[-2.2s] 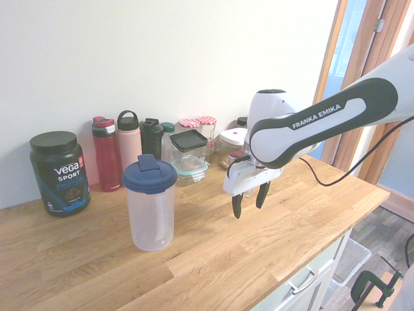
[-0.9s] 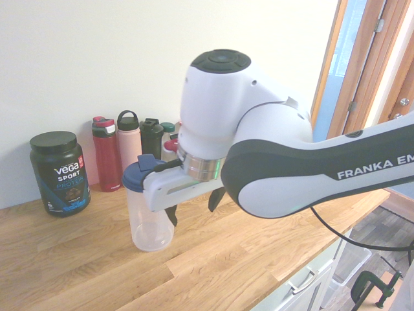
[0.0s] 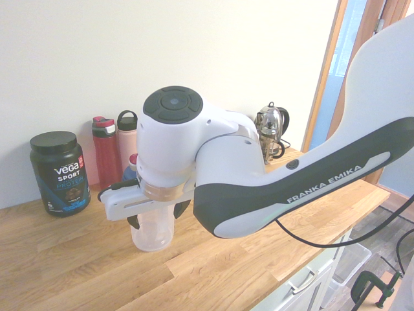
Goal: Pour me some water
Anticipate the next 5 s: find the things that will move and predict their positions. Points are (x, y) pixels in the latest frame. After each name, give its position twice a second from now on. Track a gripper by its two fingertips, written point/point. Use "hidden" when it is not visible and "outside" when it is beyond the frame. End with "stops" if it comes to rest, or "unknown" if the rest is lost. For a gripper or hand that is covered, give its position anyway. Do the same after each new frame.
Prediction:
clear pitcher with blue lid: (151, 203) (151, 202) (150, 202) (149, 201) (156, 196) (203, 186) (257, 180) (295, 177) (310, 165) (305, 163) (298, 164)
robot gripper: (138, 229)/(176, 218) (146, 218)/(176, 210) (153, 218)/(172, 212) (161, 216)/(171, 213) (173, 209)/(183, 205) (225, 190)/(232, 187) (280, 178)/(284, 175) (317, 174)/(320, 171) (331, 158)/(334, 156) (322, 151)/(325, 148) (311, 148)/(315, 145)

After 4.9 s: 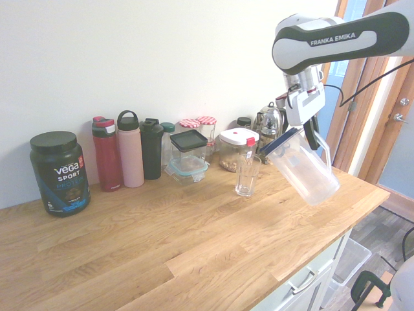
clear pitcher with blue lid: (301, 165) (293, 163) (292, 163) (295, 158) (305, 147) (298, 153) (300, 148) (290, 148) (256, 161) (197, 179) (178, 184)
robot gripper: (314, 150)/(318, 146) (304, 146)/(308, 143) (303, 146)/(307, 144) (307, 143)/(311, 141) (321, 139)/(326, 136) (314, 153)/(319, 150) (315, 153)/(320, 150) (306, 155)/(311, 152) (276, 168)/(281, 165) (220, 189)/(227, 185) (197, 195)/(206, 191)

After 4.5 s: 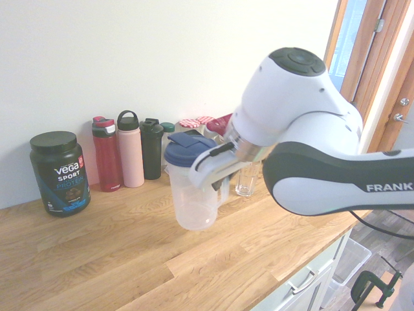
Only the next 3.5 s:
clear pitcher with blue lid: (193, 180) (177, 184) (160, 187) (148, 190) (139, 193) (140, 201) stops
robot gripper: (216, 190)/(224, 187) (195, 195)/(204, 191) (175, 200)/(185, 196) (160, 204)/(171, 200) (152, 208)/(163, 204) (149, 216)/(161, 212) (144, 223)/(164, 217) (138, 244)/(170, 230)

